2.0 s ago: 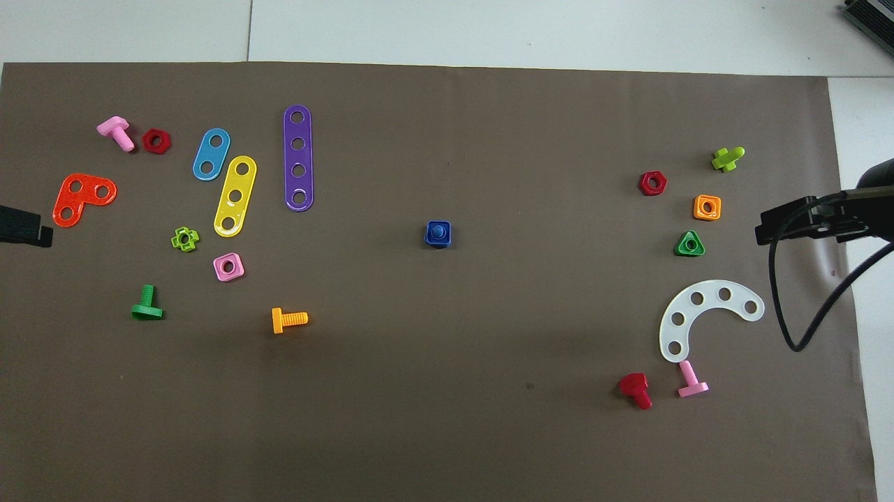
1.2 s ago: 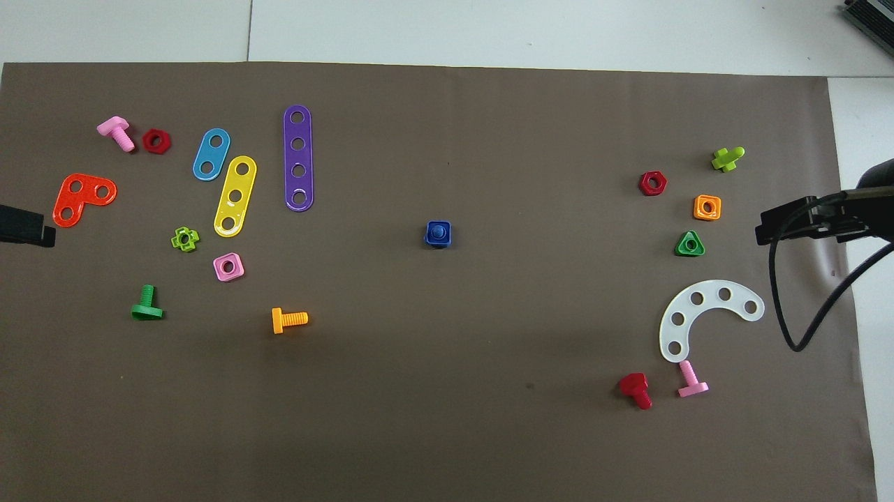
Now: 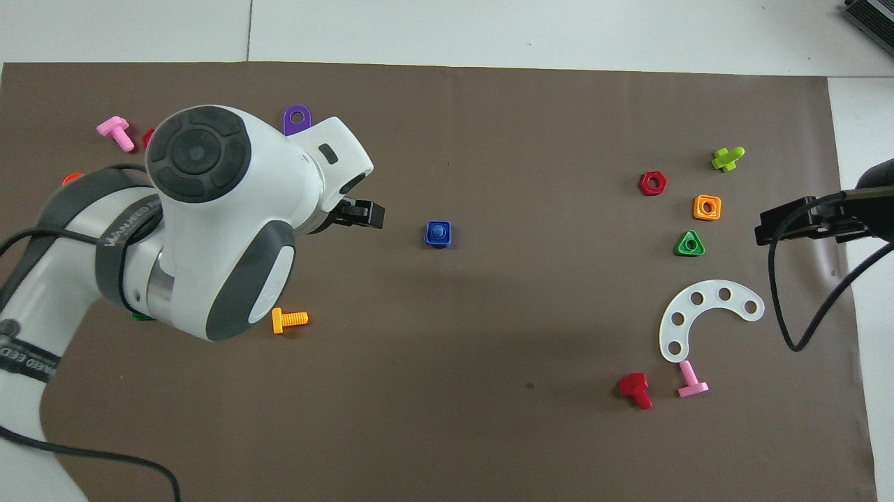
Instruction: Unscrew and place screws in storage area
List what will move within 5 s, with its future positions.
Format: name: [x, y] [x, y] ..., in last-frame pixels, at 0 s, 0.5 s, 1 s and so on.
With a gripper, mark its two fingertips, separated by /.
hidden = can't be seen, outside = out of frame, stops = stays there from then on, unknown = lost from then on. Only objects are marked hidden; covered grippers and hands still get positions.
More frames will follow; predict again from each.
robot's left gripper: [373, 216]/[313, 206] [447, 219]/[394, 214] [456, 210]/[411, 206] [452, 223]/[412, 220] [454, 230]/[418, 227] [445, 227]/[422, 226] [445, 224]/[421, 223] [445, 226]/[421, 225] [446, 231]/[423, 229] stops

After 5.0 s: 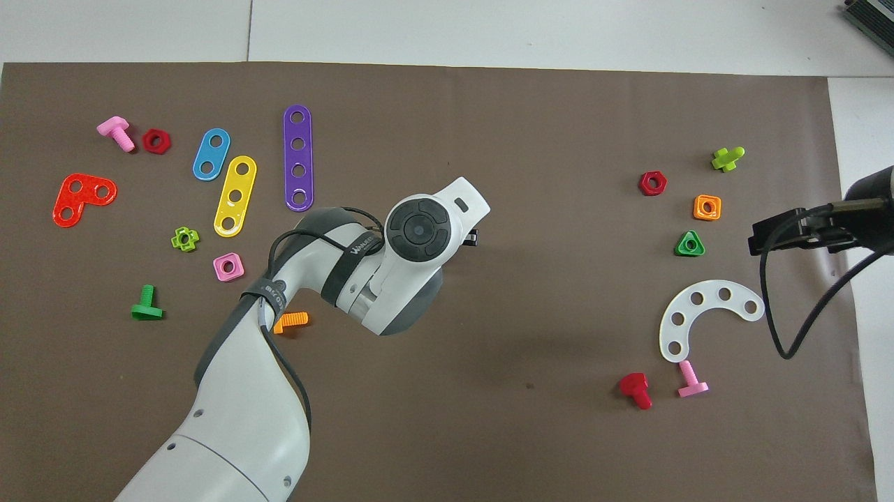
blue square nut: hidden hidden hidden hidden hidden [264, 222] [274, 232] [277, 238] stops
robot's left gripper: [449, 232]/[423, 231] [451, 232]/[422, 230] [449, 230]/[425, 228] [449, 216]/[424, 215] [392, 212]/[366, 211] [282, 214]/[256, 214] [284, 231]/[259, 231] [289, 227]/[238, 226] [200, 182]/[135, 177] [96, 191]/[17, 187] [53, 209]/outside
robot's right gripper: [828, 243]/[755, 246] [828, 243]/[755, 246] [827, 244]/[754, 247] [827, 246]/[754, 248] [828, 239]/[755, 241] [828, 234]/[755, 236] [767, 230]/[693, 230] [592, 231]/[526, 227] [509, 221]/[452, 221] [466, 221]/[415, 224] [461, 216]/[419, 218]

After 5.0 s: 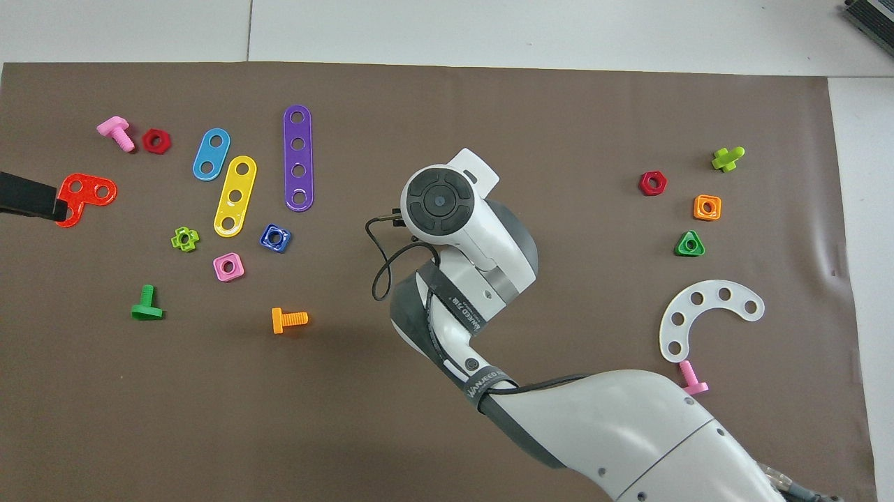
blue triangle-head screw: hidden hidden hidden hidden hidden [594, 197] [637, 210] [652, 234] [646, 242] stops
robot's left gripper: [53, 209]/outside [32, 228]/outside [40, 255]/outside stops
robot's right gripper: [461, 216]/[418, 218] [456, 221]/[423, 223] [455, 230]/[429, 231] [447, 230]/[437, 231] [464, 210]/[454, 211] [581, 190]/[569, 190] [639, 212]/[628, 211] [667, 239]/[656, 239] [647, 242]/[636, 242] [658, 241]/[639, 242] [688, 221]/[637, 219]

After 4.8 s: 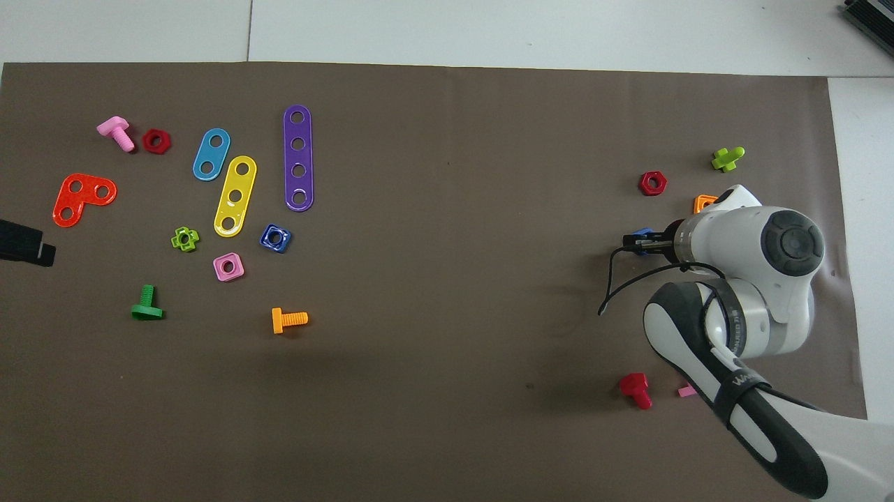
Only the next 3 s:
robot's right gripper: [671, 238]/[630, 239] [715, 198]/[660, 195] [801, 209]/[729, 203] [891, 238]/[805, 227] outside/[817, 259] [884, 262]/[801, 253] [883, 259]/[800, 252]

